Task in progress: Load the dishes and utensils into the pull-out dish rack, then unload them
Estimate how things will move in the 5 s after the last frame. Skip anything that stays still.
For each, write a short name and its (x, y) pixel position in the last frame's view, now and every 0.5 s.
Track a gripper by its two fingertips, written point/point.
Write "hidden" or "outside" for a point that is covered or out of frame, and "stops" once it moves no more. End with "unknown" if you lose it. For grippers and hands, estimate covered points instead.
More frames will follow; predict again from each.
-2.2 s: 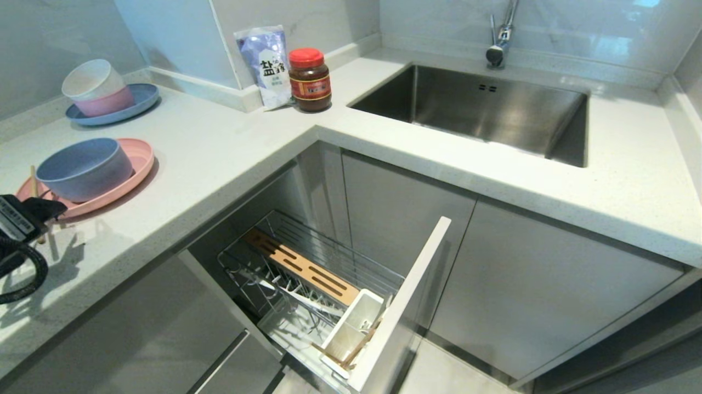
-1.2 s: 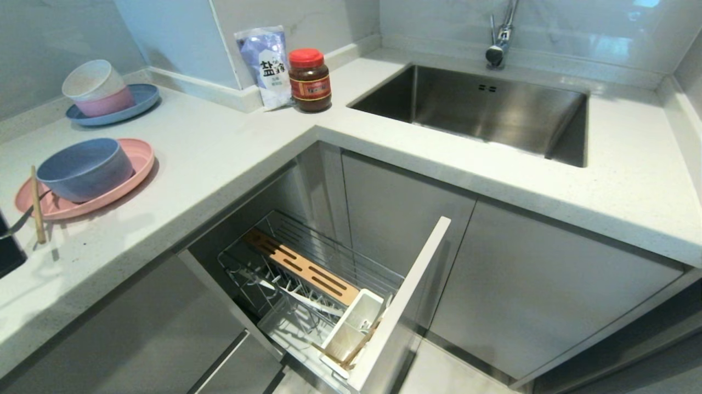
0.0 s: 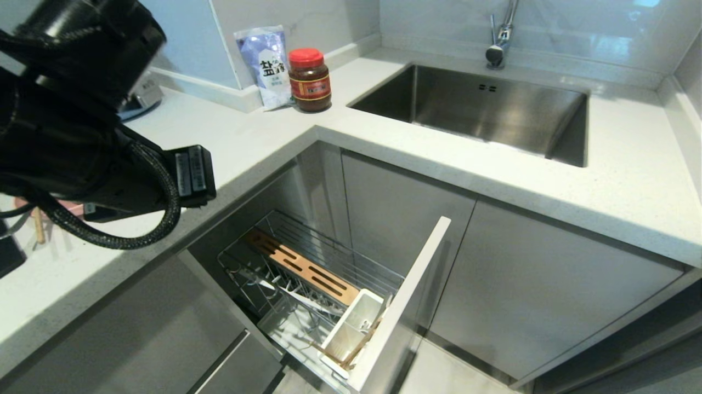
wooden chopstick: (332, 358) (332, 358) (332, 358) (332, 358) (332, 358) (332, 358) (332, 358) (332, 358) (333, 359) (330, 357) (321, 348)
robot's left gripper: (201, 199)/(203, 199) (275, 276)/(276, 275) (303, 317)/(304, 316) (297, 339)/(334, 336) (285, 352)/(337, 349) (275, 364)/(333, 365) (278, 368)/(337, 369) (288, 369)/(334, 370) (318, 370)/(322, 370) (319, 373)/(323, 373) (310, 370)/(315, 370)

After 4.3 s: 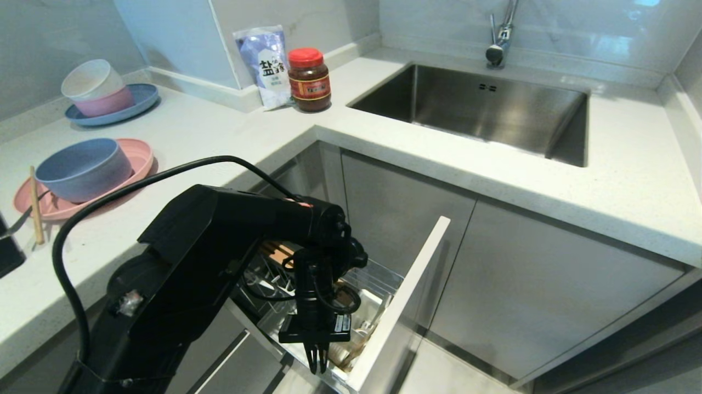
wooden chopstick: (333, 360) (324, 351) (315, 343) (278, 301) (170, 171) hidden hidden hidden hidden hidden hidden
robot's left gripper: (319, 371)/(323, 371) (315, 371)/(319, 371) (296, 372)/(301, 372) (245, 351)/(250, 352) (139, 229)/(143, 227) outside outside outside outside outside outside

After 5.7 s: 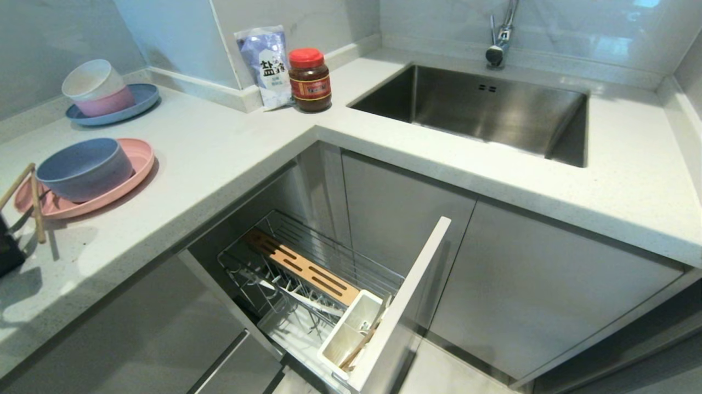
wooden chopstick: (7, 197) (6, 198) (11, 208) (23, 223) (34, 239) (37, 243) (37, 243) (37, 243) (37, 243) hidden hidden
wooden chopstick: (37, 205) (52, 208) (52, 209) (52, 209) (52, 209) (52, 209) (52, 209) (52, 209) (52, 209) hidden hidden
robot's left gripper: outside/(3, 248) (2, 244)/(8, 242) (4, 247)/(10, 245) outside/(27, 240) outside/(40, 233) outside/(0, 218) outside outside (278, 103)/(279, 103) (380, 204)/(381, 204) (427, 261)/(429, 261)

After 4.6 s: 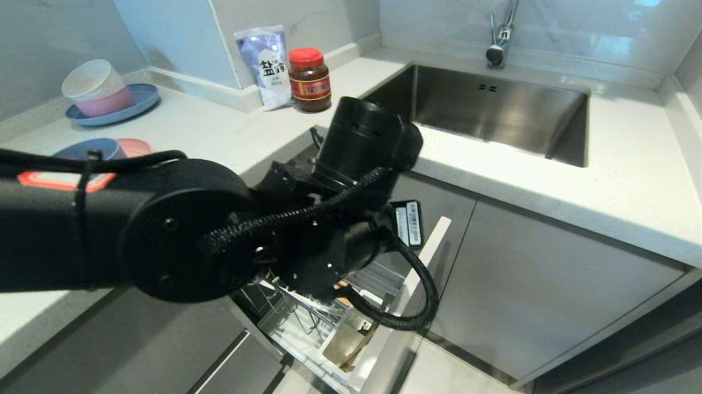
pull-out dish rack drawer: (332, 301) (332, 301) (332, 301) (332, 301) (322, 295) (312, 289) (301, 283) (280, 271) (264, 262) (252, 255) (249, 253)
robot's left gripper: (394, 219)/(395, 219) (432, 269)/(433, 269) (430, 289)/(431, 289) (424, 296)/(426, 296) (405, 283)/(406, 283) (388, 271)/(389, 272) (355, 253)/(356, 253) (325, 238)/(326, 238) (283, 228)/(283, 228) (260, 220)/(261, 221) (262, 220)/(262, 221)

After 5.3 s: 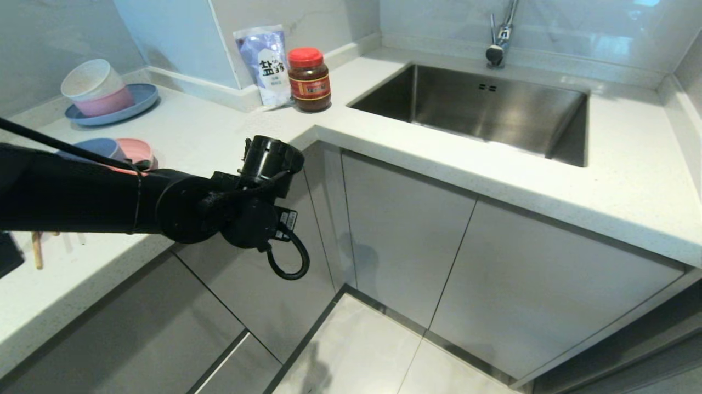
wooden chopstick: (37, 243) (37, 243) (37, 243) (37, 243) (37, 243) (37, 243) (37, 243) (37, 243) (51, 244) (85, 245) (117, 248)
wooden chopstick: (52, 209) (52, 209) (52, 209) (54, 209) (54, 209) (54, 209) (54, 209) (54, 209) (68, 210) (101, 213) (132, 218)
pull-out dish rack drawer: (249, 253) (249, 253) (249, 253) (249, 253) (249, 253) (249, 253) (249, 253) (249, 253) (254, 260) (266, 278) (277, 296)
robot's left gripper: (263, 215)/(264, 216) (239, 168)/(241, 168) (43, 81)/(45, 81) outside outside outside outside stops

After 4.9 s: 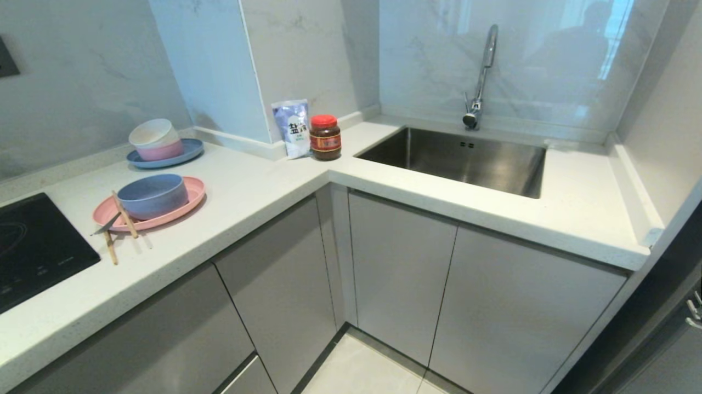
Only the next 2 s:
wooden chopstick: (111, 246) (135, 252) (153, 257) stops
wooden chopstick: (125, 216) (151, 225) (169, 234) stops
pull-out dish rack drawer: (275, 291) (282, 308) (289, 321) stops

